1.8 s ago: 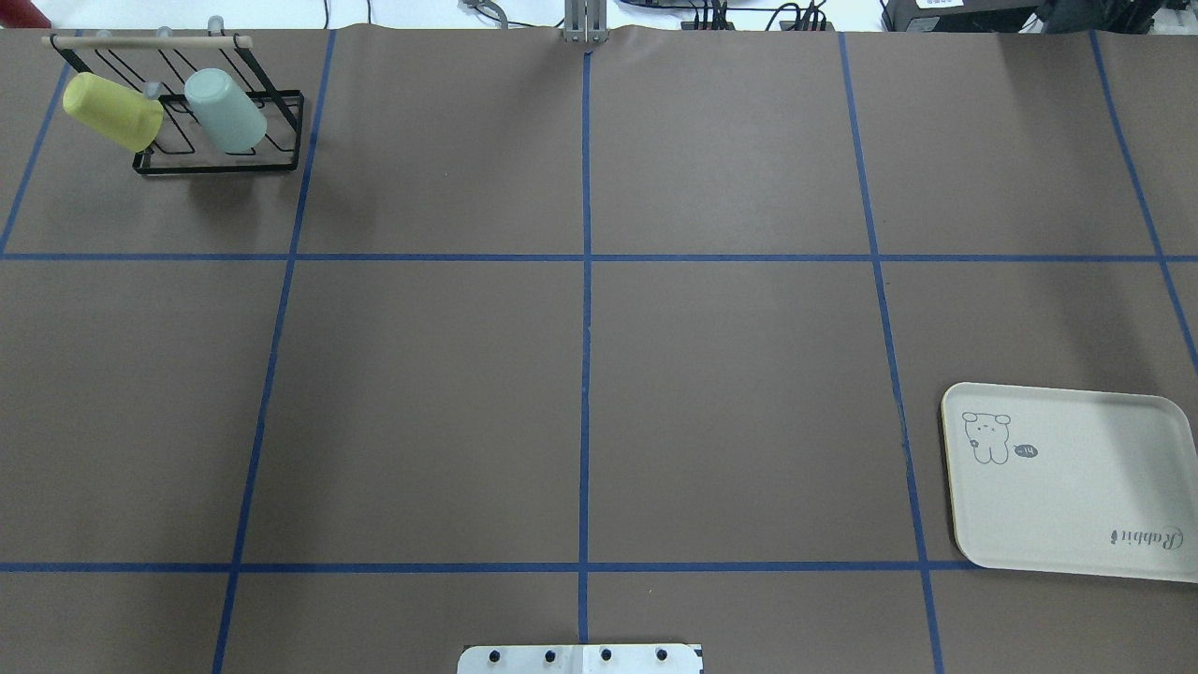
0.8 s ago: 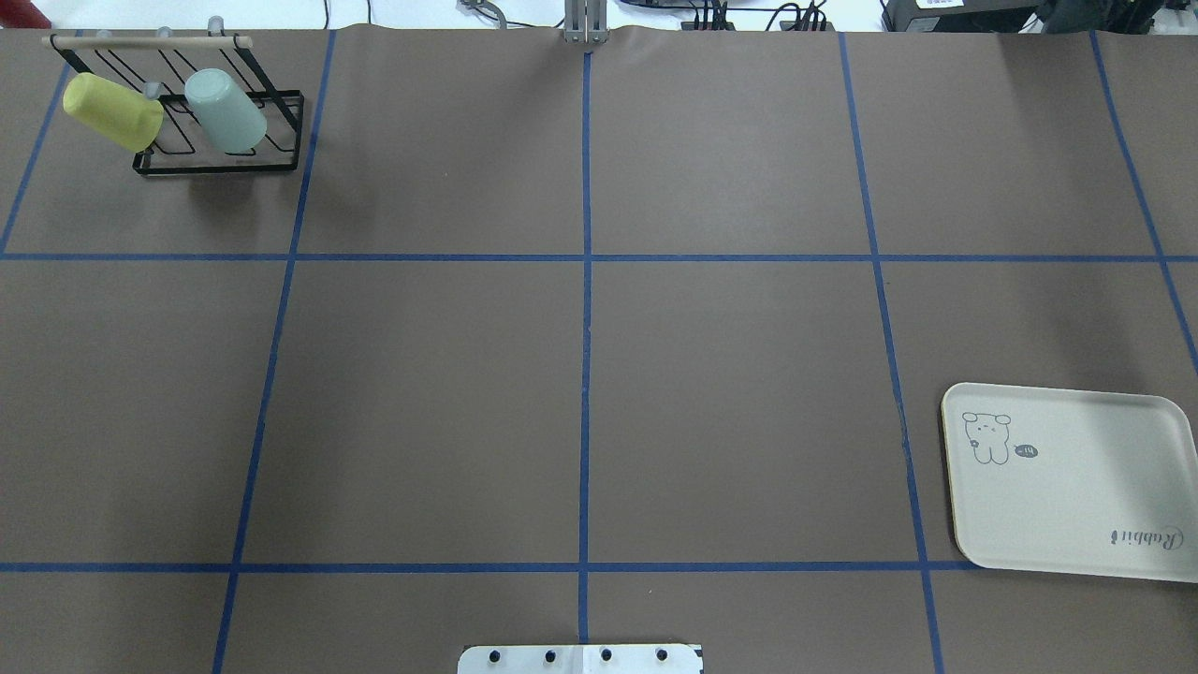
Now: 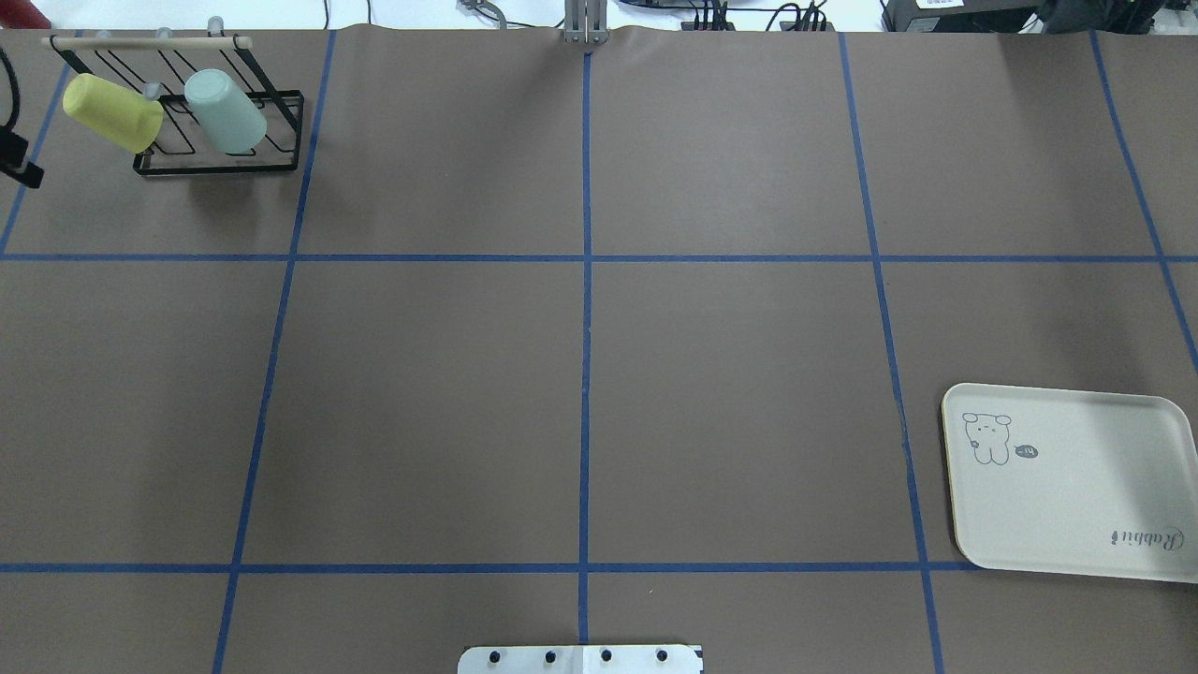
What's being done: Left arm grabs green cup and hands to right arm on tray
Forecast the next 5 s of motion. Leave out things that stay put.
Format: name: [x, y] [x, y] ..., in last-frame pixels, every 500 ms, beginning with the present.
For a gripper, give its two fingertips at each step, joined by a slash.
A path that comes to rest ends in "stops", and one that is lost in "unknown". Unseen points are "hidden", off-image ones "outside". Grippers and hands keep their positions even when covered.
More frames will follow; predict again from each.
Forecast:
pale green cup: [227, 110] [227, 110] [227, 110] [227, 110] [227, 110] [227, 110] [224, 101] [214, 81] [186, 52] [288, 96] [451, 166]
robot's left gripper: outside/[28, 184] [78, 112]/[159, 120] [155, 93]/[233, 100] [171, 98]/[245, 106] [171, 105]/[244, 113] [177, 105]/[248, 112] [184, 107]/[250, 113] [181, 72]/[233, 76] [145, 45]/[203, 48] [253, 94]/[313, 86] [445, 202]/[501, 178]
robot's right gripper: outside outside outside outside outside outside outside outside outside outside [1136, 202]/[1194, 203]

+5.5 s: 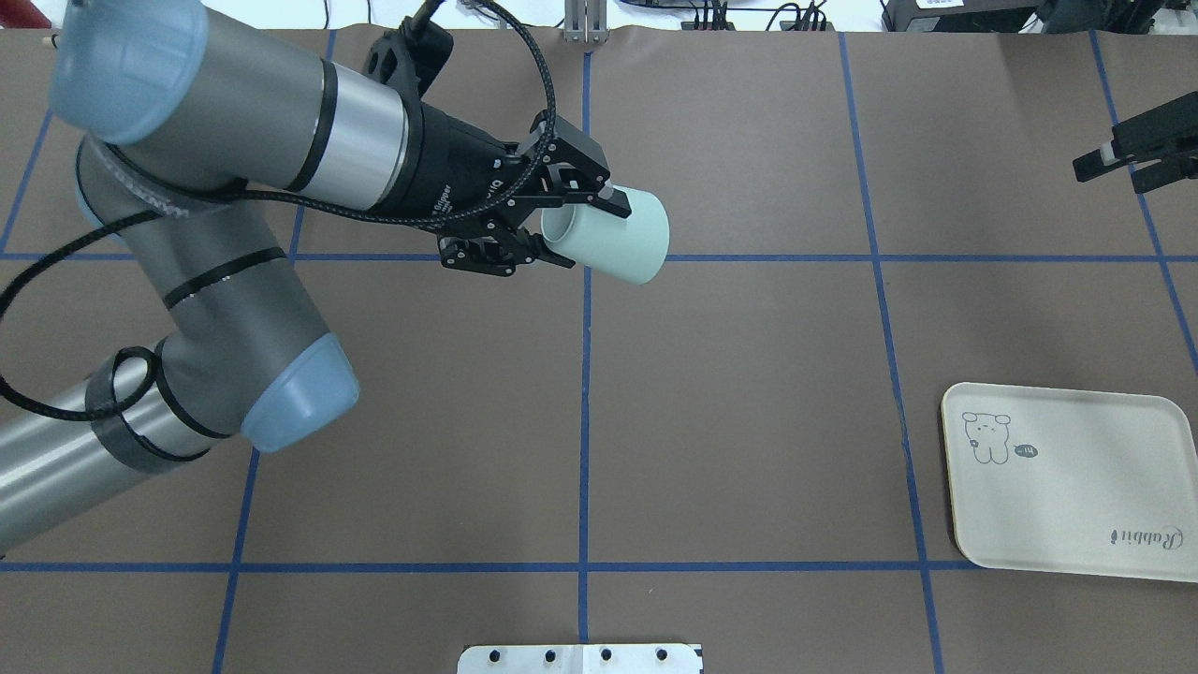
pale green cup: [606, 232] [675, 269] [721, 279] [722, 279] [706, 281] [711, 278] [730, 278] [749, 283] [760, 305] [766, 308] [771, 311]
robot's left gripper: [575, 254]/[625, 210] [645, 297]/[690, 244] [693, 313]/[729, 250] [710, 320]/[737, 253] [686, 326]/[701, 254] [693, 328]/[705, 250] [705, 323]/[715, 244] [732, 333]/[745, 254] [742, 353]/[756, 275] [759, 363]/[775, 284] [755, 371]/[772, 281]
robot's right gripper: [1078, 173]/[1132, 184] [994, 175]/[1039, 202] [937, 191]/[975, 229] [884, 213]/[900, 266] [856, 225]/[840, 301] [822, 258]/[795, 336] [804, 289]/[777, 366] [787, 304]/[762, 378] [786, 310]/[761, 378] [782, 333]/[766, 370] [779, 345]/[771, 362]

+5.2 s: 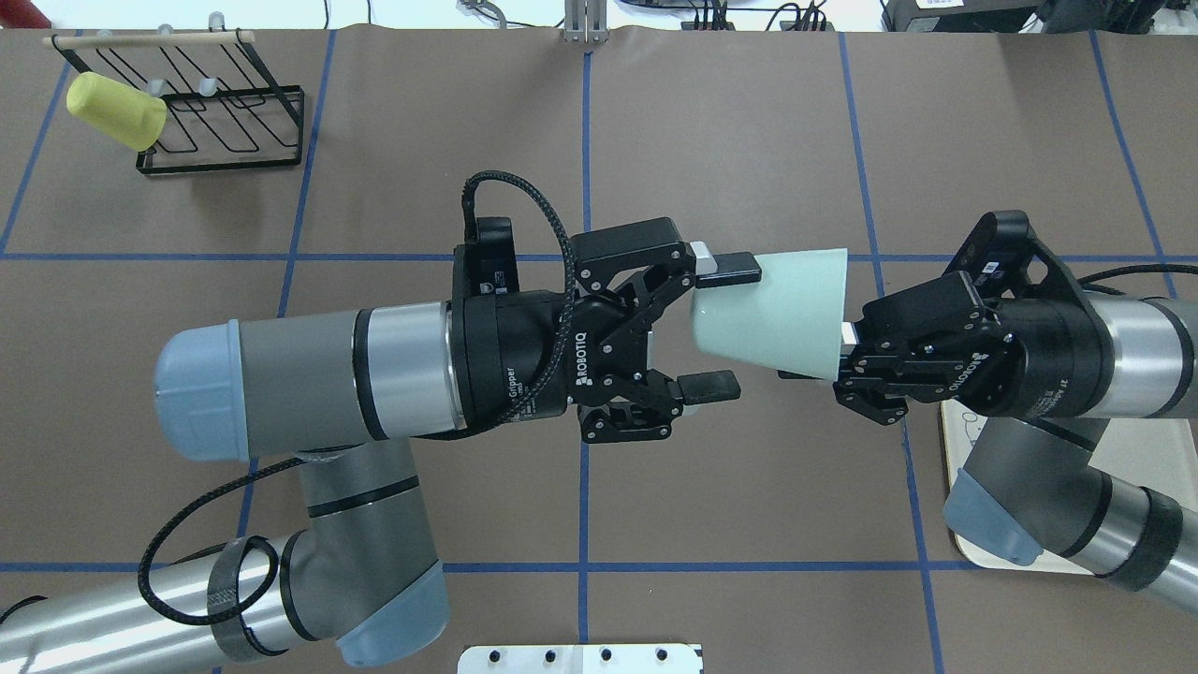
pale green cup: [773, 313] [815, 296] [863, 279] [911, 263] [955, 246] [1001, 288] [1048, 366] [1089, 434] [1095, 447] stops
robot's left gripper: [744, 376]/[763, 271] [701, 346]/[715, 240] [603, 276]/[608, 171] [559, 230]/[575, 135] [504, 245]/[553, 185] [437, 255]/[503, 217] [388, 266]/[464, 242] stops
robot's right gripper: [782, 347]/[775, 361] [799, 338]/[796, 343] [862, 307]/[860, 310] [916, 276]/[917, 279] [975, 248]/[977, 250] [1014, 262]/[1017, 262] [1083, 343]/[1087, 342] [1110, 441]/[1113, 441] [1120, 459]/[1124, 458] [1126, 460]/[1129, 459] [1126, 440]/[1167, 432]

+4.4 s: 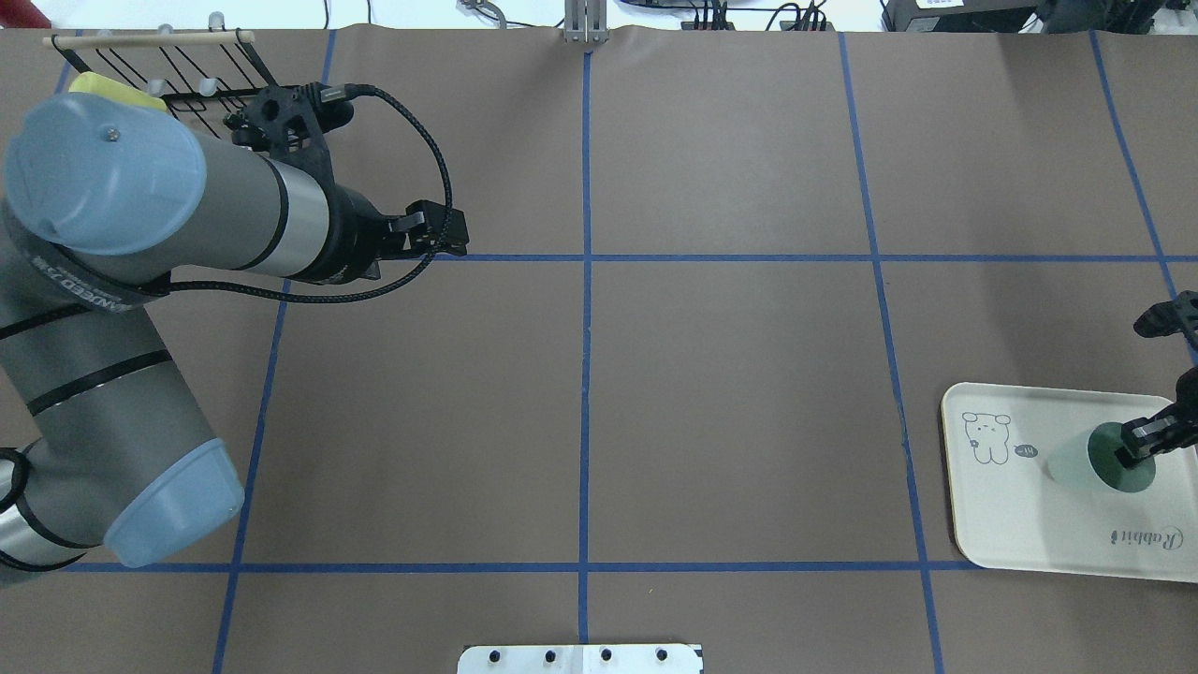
robot's left gripper: [380, 268]/[458, 246] [381, 266]/[460, 244] [338, 260]/[417, 242] [147, 256]/[231, 261] outside outside outside outside outside outside outside
robot's right gripper: [1124, 460]/[1128, 459] [1122, 449]/[1156, 442] [1171, 382]/outside outside outside outside outside outside stops

